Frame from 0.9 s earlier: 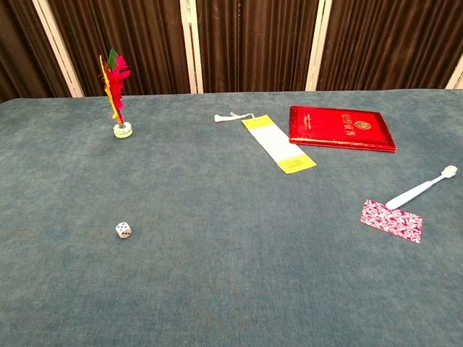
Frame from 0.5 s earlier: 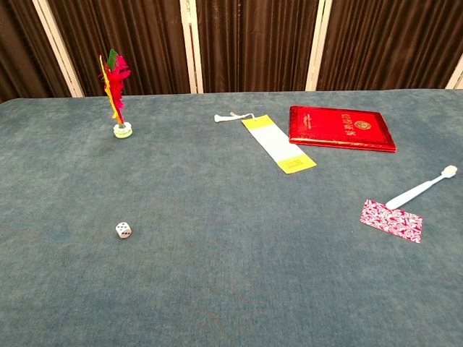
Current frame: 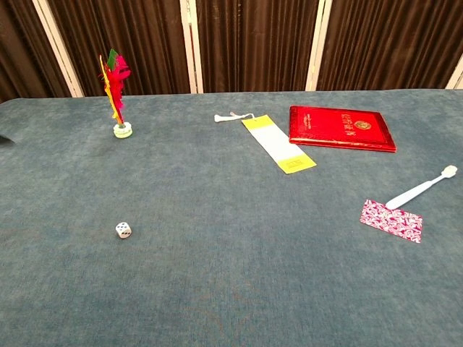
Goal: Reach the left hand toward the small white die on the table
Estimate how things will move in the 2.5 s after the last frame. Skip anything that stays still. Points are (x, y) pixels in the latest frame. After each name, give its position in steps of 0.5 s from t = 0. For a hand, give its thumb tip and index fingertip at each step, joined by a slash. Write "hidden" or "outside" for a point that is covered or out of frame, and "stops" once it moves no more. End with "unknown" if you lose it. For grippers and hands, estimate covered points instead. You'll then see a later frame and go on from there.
small white die: (124, 231) (124, 231) (124, 231) (119, 232) (101, 233) (94, 235)
left robot hand: (0, 188)/(14, 142) (74, 248)/(124, 205) (83, 262)/(130, 220) (78, 273)/(126, 227) (50, 275)/(100, 228) (31, 267)/(81, 217)

